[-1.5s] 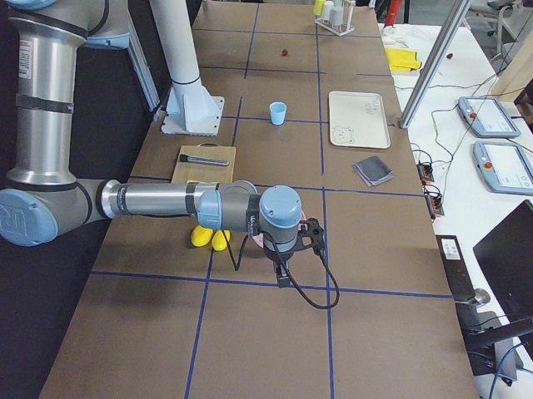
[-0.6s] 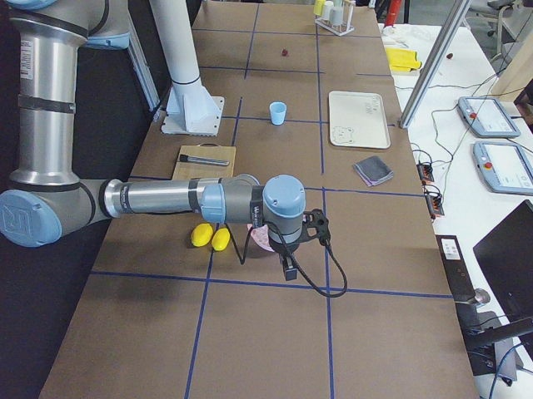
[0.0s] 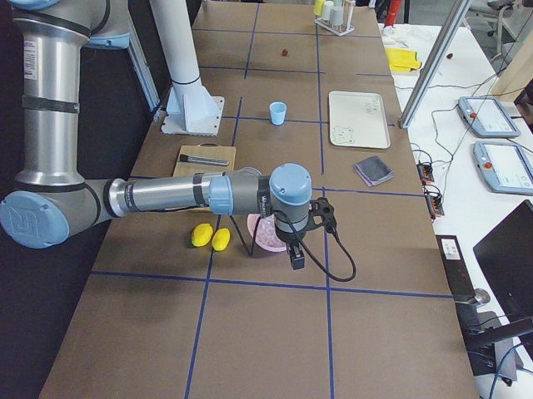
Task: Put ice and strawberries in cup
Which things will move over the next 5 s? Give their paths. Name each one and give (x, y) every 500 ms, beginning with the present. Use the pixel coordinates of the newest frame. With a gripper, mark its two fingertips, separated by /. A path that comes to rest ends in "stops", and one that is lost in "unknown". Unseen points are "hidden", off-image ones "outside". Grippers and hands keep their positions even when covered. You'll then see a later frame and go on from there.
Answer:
robot's right gripper: (286, 235)/(295, 264) (289, 216)/(301, 241) (287, 200)/(300, 221) (272, 207)/(285, 226) (263, 212)/(275, 230) (261, 217)/(273, 234) (262, 219)/(274, 235) (261, 219)/(272, 235) (262, 221)/(271, 235) (263, 226)/(267, 232) (268, 223)/(271, 229)

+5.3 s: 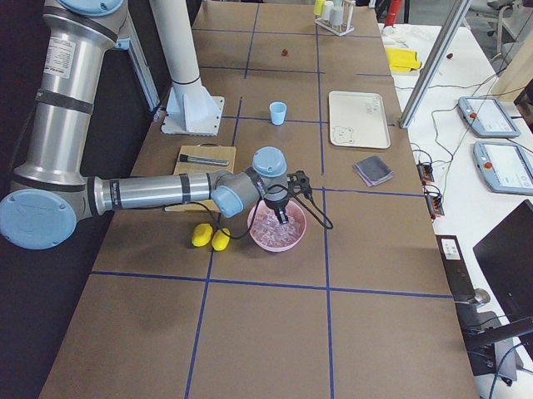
clear ice cube: (284, 222) (298, 186) (296, 148) (290, 135) (283, 122) (277, 109) hidden hidden hidden hidden hidden
robot's right gripper: (279, 215)/(281, 221) (297, 176)/(299, 182) (293, 142)/(295, 147) (281, 111)/(282, 115) (276, 102)/(277, 106) (274, 103)/(276, 109) (275, 96)/(278, 109) (289, 106)/(295, 119) (297, 136)/(307, 151) (296, 171)/(310, 188) (286, 193)/(303, 210)

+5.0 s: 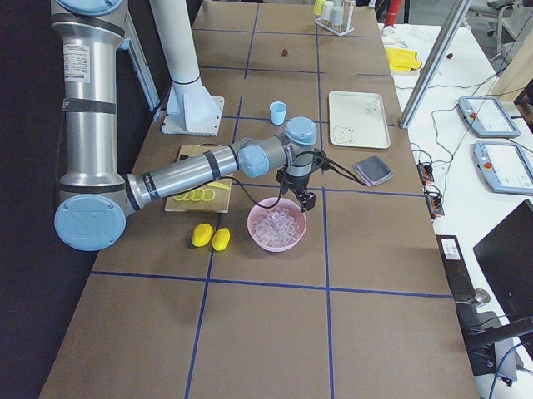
clear ice cube: (281, 219) (281, 219) (281, 219) (281, 219) (281, 219) (282, 216) (289, 205) (296, 193) (296, 161) (292, 130) (286, 120)
robot's right gripper: (286, 193)/(303, 210) (278, 198)/(295, 214) (273, 202)/(291, 217) (271, 209)/(287, 222) (270, 212)/(283, 223) (273, 216)/(278, 221) (278, 212)/(284, 217) (288, 196)/(292, 202) (301, 156)/(301, 161) (289, 118)/(290, 123) (280, 96)/(281, 101)

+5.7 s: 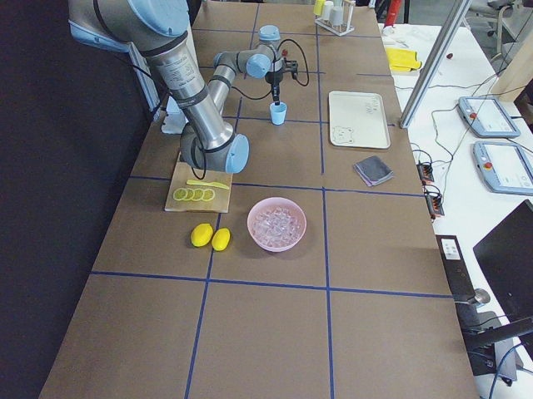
robot's right gripper: (277, 101)/(277, 105) (276, 101)/(276, 108) (281, 95)/(284, 109) (290, 114)/(297, 128) (296, 148)/(307, 164) (288, 182)/(300, 200) (284, 204)/(298, 223) (283, 214)/(295, 233) (278, 217)/(290, 235) (276, 219)/(287, 236) (275, 220)/(286, 236)

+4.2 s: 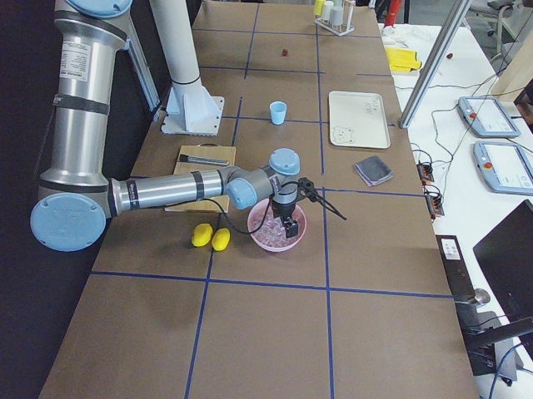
clear ice cube: (282, 230) (282, 230) (282, 230) (282, 230) (282, 230) (286, 226) (292, 207) (290, 172) (288, 138) (285, 114) (281, 111)
robot's right gripper: (277, 218)/(288, 236) (275, 219)/(286, 236) (275, 220)/(286, 237) (274, 223)/(284, 237) (277, 228)/(281, 233) (280, 223)/(284, 228) (290, 203)/(292, 209) (301, 168)/(301, 174) (294, 134)/(295, 139) (284, 103)/(284, 107) (277, 101)/(277, 104)

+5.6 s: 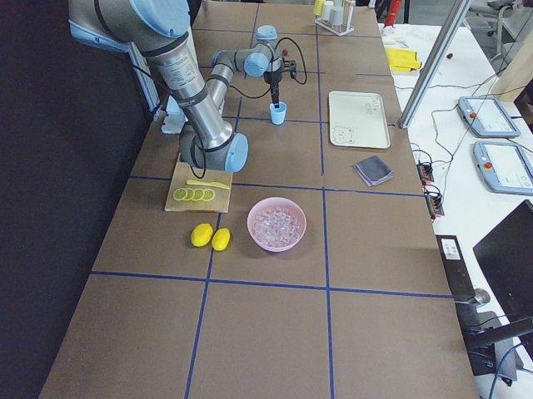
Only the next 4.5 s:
robot's left gripper: outside outside outside outside outside outside outside (297, 6)/(295, 13) (292, 22)/(291, 30) (290, 37)/(288, 45)
robot's right gripper: (277, 98)/(277, 108) (295, 98)/(298, 112) (313, 128)/(323, 144) (311, 184)/(326, 204) (271, 241)/(277, 269) (259, 252)/(261, 282) stops

